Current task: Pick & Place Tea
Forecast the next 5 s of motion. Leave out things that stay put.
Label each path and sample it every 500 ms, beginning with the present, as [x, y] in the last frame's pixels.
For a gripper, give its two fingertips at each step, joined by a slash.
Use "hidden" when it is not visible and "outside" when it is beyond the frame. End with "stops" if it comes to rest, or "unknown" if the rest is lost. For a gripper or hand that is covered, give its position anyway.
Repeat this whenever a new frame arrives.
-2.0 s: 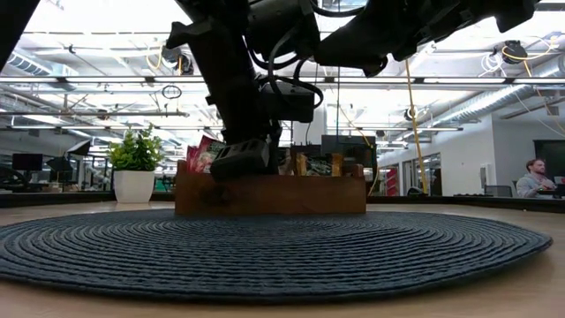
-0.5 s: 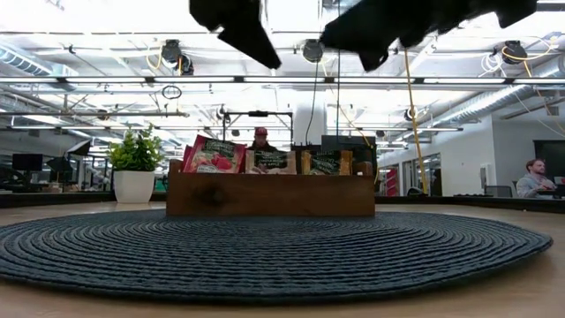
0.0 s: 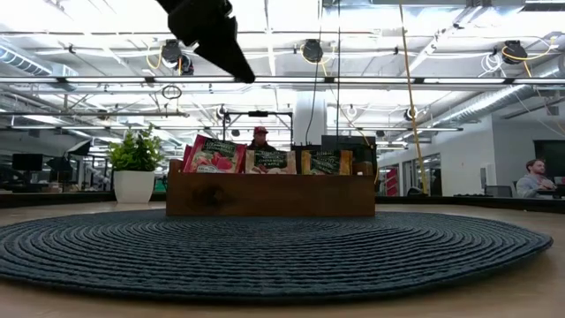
robot's left gripper: [256, 81]/[256, 82] [286, 48]/[287, 48] [307, 12]/[309, 10] [309, 8]/[310, 7] [310, 6]/[311, 5] [310, 6]/[311, 4] [311, 3]/[313, 1] [311, 3]/[313, 1] [311, 3]/[313, 1] outside outside
robot's right gripper: outside outside outside outside outside outside outside outside outside [550, 97]/[549, 97] outside

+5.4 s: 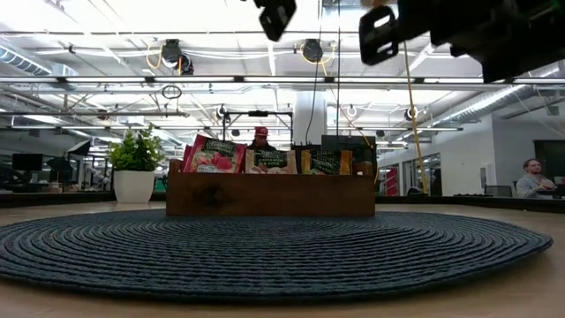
beige tea packet: [374, 0] [380, 1] [384, 1] [388, 2] [402, 4] [410, 4] [400, 5] [386, 4] [348, 13] [305, 29] [286, 43]
robot's right gripper: outside outside outside outside outside outside outside outside outside [301, 14]/[301, 14] [278, 35]/[278, 35]

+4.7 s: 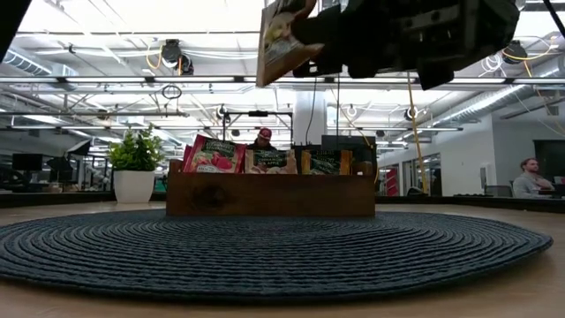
beige tea packet: [287, 37] [286, 49] [282, 79] [272, 71] [276, 41] [297, 5] hidden hidden [329, 4] [306, 30] [299, 45]
robot's left gripper: outside outside outside outside [267, 10]/outside outside outside outside outside [267, 1]/outside [292, 51]/[289, 47]
robot's right gripper: [286, 25]/[286, 25] [280, 2]/[279, 2] [275, 85]/[275, 85] [268, 62]/[268, 62] [270, 47]/[269, 47] outside outside outside outside [293, 40]/[293, 40] [289, 50]/[289, 50]

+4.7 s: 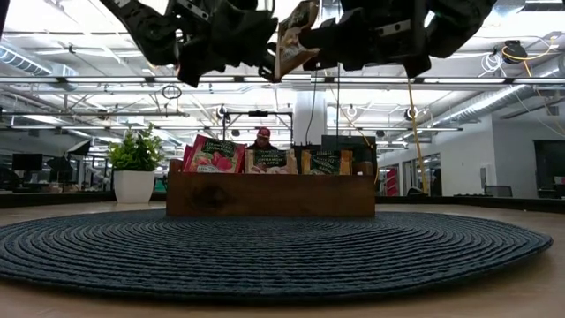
beige tea packet: [298, 40] [300, 48] [303, 56] [305, 60] [310, 64] [328, 35] [328, 36] [343, 29] [311, 69] [263, 81] [256, 92]
robot's left gripper: [274, 16]/[267, 11] [286, 38]/[280, 32] [290, 57]/[273, 39] [294, 63]/[284, 50] [300, 70]/[300, 70] [281, 20]/[272, 11] [296, 29]/[278, 3] [281, 62]/[260, 47] [275, 54]/[255, 43] [251, 44]/[227, 22] [259, 65]/[241, 46]
robot's right gripper: [295, 36]/[294, 36] [293, 52]/[293, 52] [299, 50]/[299, 50] [302, 56]/[302, 56] [302, 57]/[302, 57] [325, 28]/[324, 28] [327, 28]/[326, 28] outside [319, 70]/[319, 70] [261, 65]/[261, 65] [246, 79]/[246, 79]

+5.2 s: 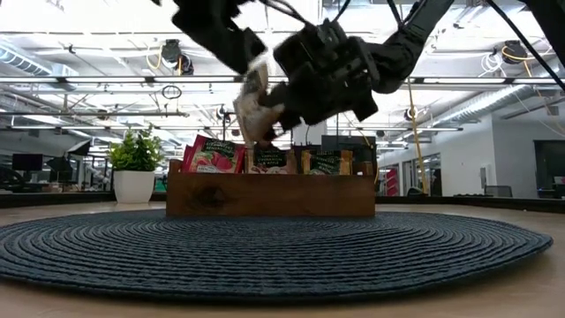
beige tea packet: [256, 106] [248, 150] [256, 152] [263, 154] [264, 152] [264, 152] [265, 152] [269, 154] [273, 162] [279, 167] [283, 168]
wooden tea box: [271, 192] [269, 193] [278, 193] [282, 193] stops
round blue placemat: [267, 251] [267, 251] [271, 244] [273, 239] stops
red tea packet: [215, 164] [215, 165] [221, 165] [225, 165] stops
beige tea packet: [270, 173] [270, 176] [280, 176] [285, 177] [284, 176] [283, 176] [283, 176] [283, 176] [283, 176] [283, 176] hidden
robot's left gripper: [253, 72]/[235, 56] [241, 72]/[225, 56] [239, 84]/[224, 69] [239, 84]/[224, 67] [239, 85]/[224, 68] [245, 119]/[229, 120] [265, 124]/[251, 128] [275, 131]/[261, 136] [280, 142]/[269, 149] [283, 136]/[282, 137] [284, 119]/[284, 119]
robot's right gripper: [251, 100]/[251, 101] [244, 147]/[244, 148] [264, 169]/[264, 169] [260, 156]/[259, 158] [267, 111]/[266, 117] [324, 118]/[320, 127] [345, 142]/[338, 151] [339, 136]/[332, 146] stops

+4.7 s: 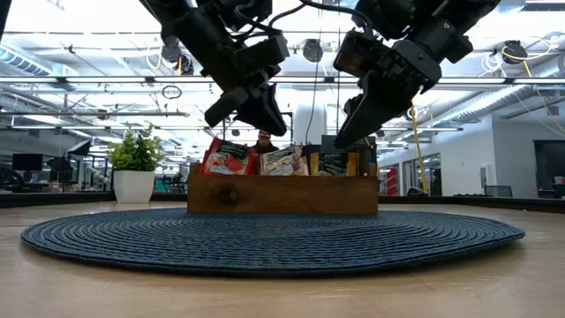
beige tea packet: [282, 168] [283, 168] [288, 169] [299, 171] [291, 171] [284, 170] stops
wooden tea box: [282, 193] [282, 193] [286, 193] [300, 193] [291, 193] [283, 193] stops
round blue placemat: [273, 239] [273, 239] [277, 239] [305, 241] [304, 237] [289, 241] stops
red tea packet: [228, 165] [228, 165] [232, 166] [242, 167] [236, 166] [227, 165] stops
yellow tea packet: [335, 174] [335, 174] [337, 174] [350, 174] [340, 174] [335, 174] stops
robot's left gripper: [286, 131]/[285, 134] [290, 127]/[290, 127] [289, 183]/[288, 183] [286, 214]/[286, 214] [287, 202]/[286, 203] [295, 165]/[295, 167] [299, 105]/[298, 105] [293, 96]/[292, 95] [300, 88]/[300, 87] [300, 88]/[300, 87] [296, 102]/[296, 101]
robot's right gripper: [337, 136]/[331, 145] [340, 138]/[336, 149] [342, 140]/[338, 151] [341, 139]/[337, 150] [341, 139]/[337, 150] [337, 135]/[334, 147] [362, 72]/[356, 108] outside outside [555, 201]/[555, 201] [430, 93]/[430, 93]

